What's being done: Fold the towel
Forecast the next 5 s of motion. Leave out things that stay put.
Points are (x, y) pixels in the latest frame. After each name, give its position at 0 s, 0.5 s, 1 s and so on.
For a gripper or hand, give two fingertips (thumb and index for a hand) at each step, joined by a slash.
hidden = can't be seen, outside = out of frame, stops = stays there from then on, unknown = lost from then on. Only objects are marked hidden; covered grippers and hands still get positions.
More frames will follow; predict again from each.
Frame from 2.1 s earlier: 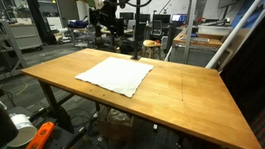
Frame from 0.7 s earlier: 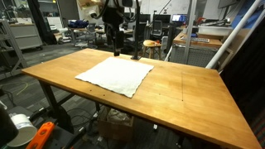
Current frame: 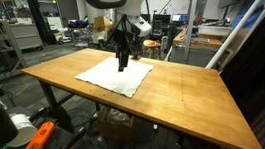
gripper: (121, 71)/(118, 59) (133, 83)/(129, 70) (133, 94)/(130, 80) (129, 99)/(126, 85) (130, 96)/(128, 83) (133, 101)/(132, 89) (132, 95)/(132, 91) (132, 93)/(132, 92) (137, 85)/(137, 84) (142, 70)/(142, 69) (134, 58)/(135, 58)

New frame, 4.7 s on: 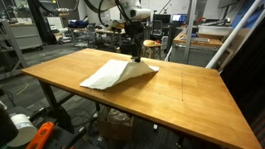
white towel: (117, 73) (118, 70) (119, 68) (117, 67) (115, 66) (114, 69) stops
gripper: (139, 64)/(139, 63) (130, 54)/(130, 54) (121, 49)/(122, 49) (116, 47)/(116, 47) (112, 47)/(113, 47) (112, 46)/(113, 45) (111, 45)/(113, 43) (105, 45)/(104, 44) (97, 53)/(91, 51) (92, 65)/(80, 62) (87, 74)/(75, 70)

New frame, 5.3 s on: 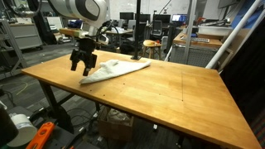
white towel: (114, 70) (114, 70) (114, 70) (114, 70) (115, 70) (116, 70) (118, 69) (119, 67) (118, 67) (118, 66) (118, 65)
gripper: (85, 76)/(74, 71) (85, 82)/(75, 76) (83, 85)/(74, 78) (82, 84)/(74, 77) (86, 84)/(82, 79) (88, 81)/(88, 80) (96, 77)/(96, 76) (96, 66)/(95, 66) (95, 64)/(95, 64) (103, 55)/(103, 55) (107, 52)/(107, 52)

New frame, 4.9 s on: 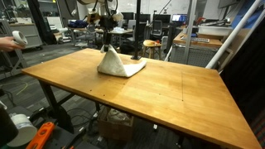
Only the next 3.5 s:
white towel: (118, 65) (119, 65) (121, 66) (123, 68) stops
human hand: (15, 38)/(24, 47) (26, 43)/(36, 51) (26, 43)/(40, 51) (25, 43)/(41, 51) outside outside outside outside
gripper: (107, 52)/(106, 52) (110, 51)/(109, 51) (118, 51)/(118, 51) (123, 50)/(123, 50) (124, 39)/(124, 38) (125, 33)/(123, 31) stops

